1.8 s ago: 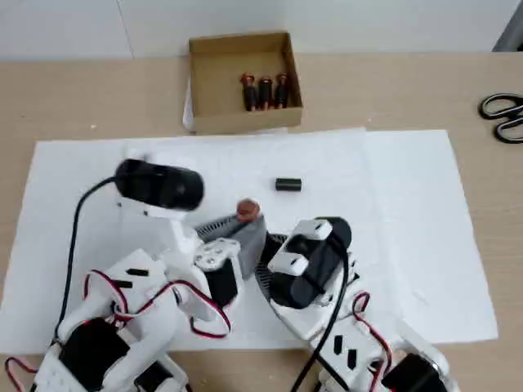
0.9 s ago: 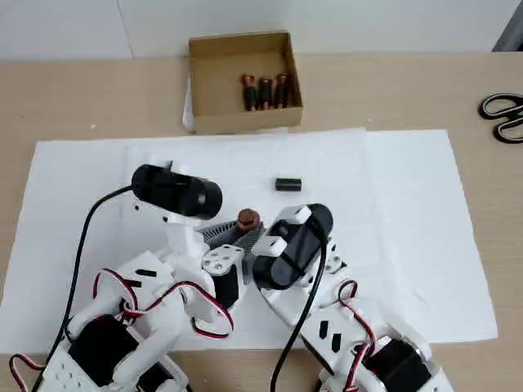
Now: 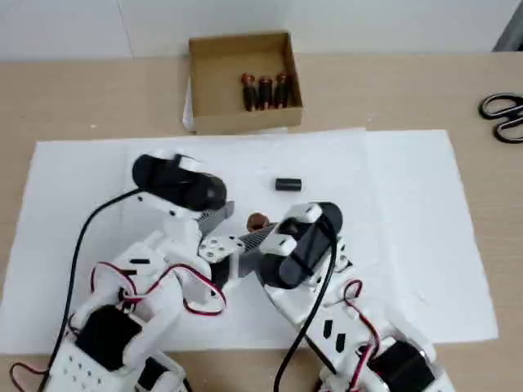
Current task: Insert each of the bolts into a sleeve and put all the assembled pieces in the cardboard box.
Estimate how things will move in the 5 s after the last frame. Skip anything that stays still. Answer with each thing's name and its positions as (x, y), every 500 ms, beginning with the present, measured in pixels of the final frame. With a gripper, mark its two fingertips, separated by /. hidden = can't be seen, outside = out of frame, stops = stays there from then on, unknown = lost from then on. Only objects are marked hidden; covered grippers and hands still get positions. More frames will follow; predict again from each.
copper bolt: (266, 243) hidden hidden hidden hidden hidden hidden hidden (201, 94) stops
left gripper: (233, 203)/(280, 225) (202, 161)/(253, 170) (175, 127)/(228, 124) (162, 126)/(208, 118) (153, 126)/(196, 115) (152, 128)/(197, 118) stops
right gripper: (259, 253)/(276, 237) (263, 236)/(280, 221) (264, 209)/(281, 196) (254, 141)/(271, 131) (247, 96)/(264, 89) (245, 88)/(262, 82) (233, 93)/(251, 86) (223, 99)/(247, 89) (226, 98)/(257, 87) (234, 107)/(265, 97) (248, 133)/(276, 121)

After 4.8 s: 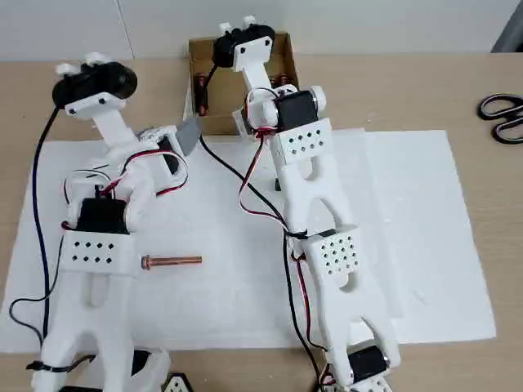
black sleeve: (288, 185) (288, 185) hidden hidden hidden hidden hidden hidden (301, 173) (308, 179) hidden
left gripper: (150, 128)/(197, 117) (152, 137)/(196, 124) (152, 139)/(196, 126) (152, 139)/(196, 126) (152, 139)/(196, 126) (152, 139)/(196, 126) (152, 139)/(196, 126) (153, 133)/(196, 119) (161, 101)/(197, 91) (128, 109)/(159, 100) (134, 186)/(159, 173)
right gripper: (239, 116)/(270, 109) (261, 159)/(285, 141) (280, 187)/(294, 163) (286, 193)/(295, 169) (285, 193)/(292, 174) (286, 192)/(291, 176) (285, 188)/(291, 173) (284, 179)/(293, 165) (293, 177)/(306, 165) (301, 183)/(315, 171) (310, 171)/(328, 163)

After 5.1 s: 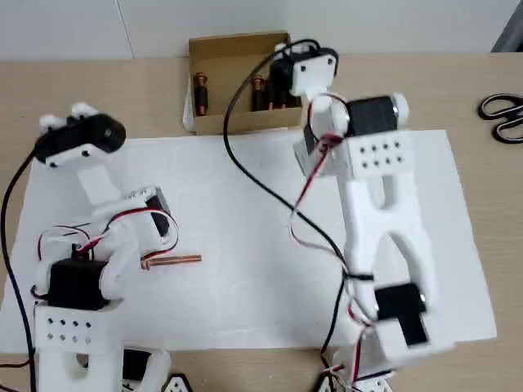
left gripper: (136, 207)/(159, 192) (133, 244)/(153, 223) (127, 253)/(146, 230) (136, 257)/(155, 232) (153, 255)/(179, 229) (158, 258)/(199, 225) (161, 263)/(199, 231) (161, 264)/(187, 242) (159, 262)/(175, 250) (156, 259)/(171, 248) (156, 259)/(170, 247)
right gripper: (313, 167)/(331, 161) (346, 209)/(365, 205) (384, 237)/(403, 236) (391, 239)/(411, 239) stops

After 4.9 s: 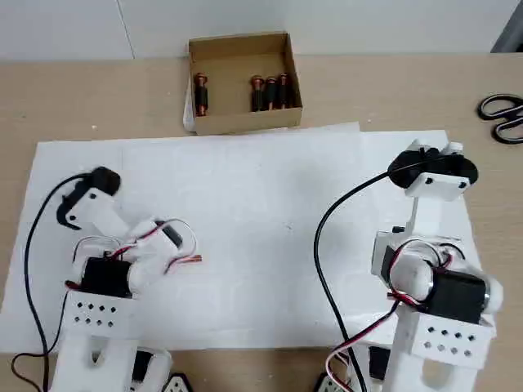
left gripper: (153, 257)/(168, 246) (163, 262)/(178, 252) (151, 265)/(167, 255) (153, 265)/(166, 253) (154, 265)/(166, 253) (154, 265)/(165, 254) (152, 262)/(164, 251) (148, 252)/(160, 241) (154, 256)/(166, 246) (153, 261)/(166, 252) (154, 263)/(167, 255)

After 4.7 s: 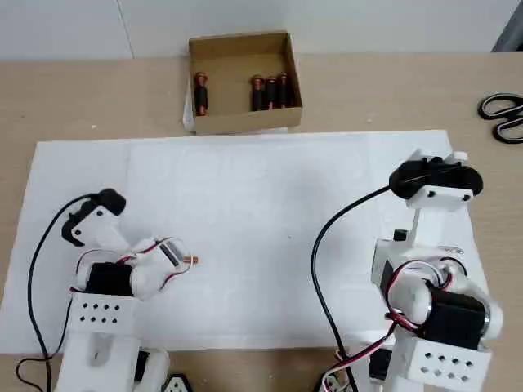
copper bolt: (168, 259) (168, 259) (168, 259) (168, 259) (168, 259) (168, 258) (165, 261) (162, 270) (162, 270) (161, 259) (166, 221)
black sleeve: (400, 238) (400, 238) (400, 238) (400, 238) (400, 238) (400, 238) (400, 238) (400, 238) (400, 238) (400, 238) (398, 227)
left gripper: (152, 263)/(165, 254) (156, 263)/(168, 256) (159, 262)/(170, 258) (163, 263)/(184, 251) (163, 265)/(185, 251) (158, 267)/(180, 253) (151, 266)/(167, 254) (150, 269)/(161, 262) (150, 269)/(161, 262) (150, 256)/(161, 249) (152, 207)/(164, 201)
right gripper: (390, 242)/(409, 242) (390, 242)/(409, 242) (390, 242)/(409, 242) (390, 242)/(409, 242) (390, 242)/(409, 242) (390, 242)/(409, 242) (390, 242)/(409, 242) (390, 242)/(409, 242) (390, 242)/(409, 242) (390, 242)/(409, 242) (387, 232)/(408, 230)

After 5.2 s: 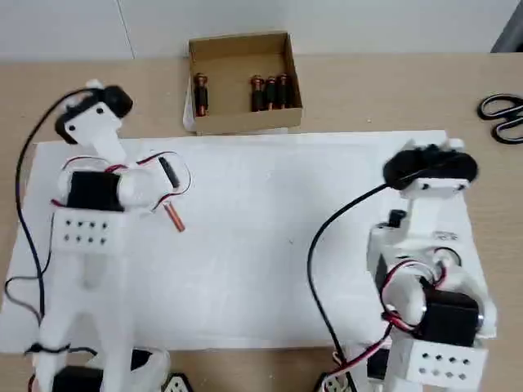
copper bolt: (169, 209) (167, 177) (186, 209) (216, 223) (226, 224) (236, 225) (246, 226) (243, 225) (241, 223) (240, 225) (244, 229)
black sleeve: (397, 220) hidden (324, 247) (297, 242) (286, 246) (275, 250) (265, 255) (263, 255) (261, 255) (263, 252) (265, 251)
left gripper: (155, 190)/(168, 185) (147, 163)/(170, 157) (167, 198)/(190, 193) (194, 216)/(219, 210) (204, 215)/(229, 210) (214, 215)/(240, 211) (225, 214)/(250, 212) (222, 213)/(247, 210) (219, 211)/(245, 208) (218, 212)/(244, 209) (222, 216)/(247, 214)
right gripper: (385, 225)/(407, 223) (303, 238)/(323, 224) (310, 253)/(333, 239) (283, 246)/(306, 234) (272, 250)/(294, 237) (261, 255)/(283, 240) (250, 260)/(272, 243) (249, 259)/(271, 243) (247, 258)/(269, 243) (250, 256)/(272, 241) (252, 257)/(272, 240)

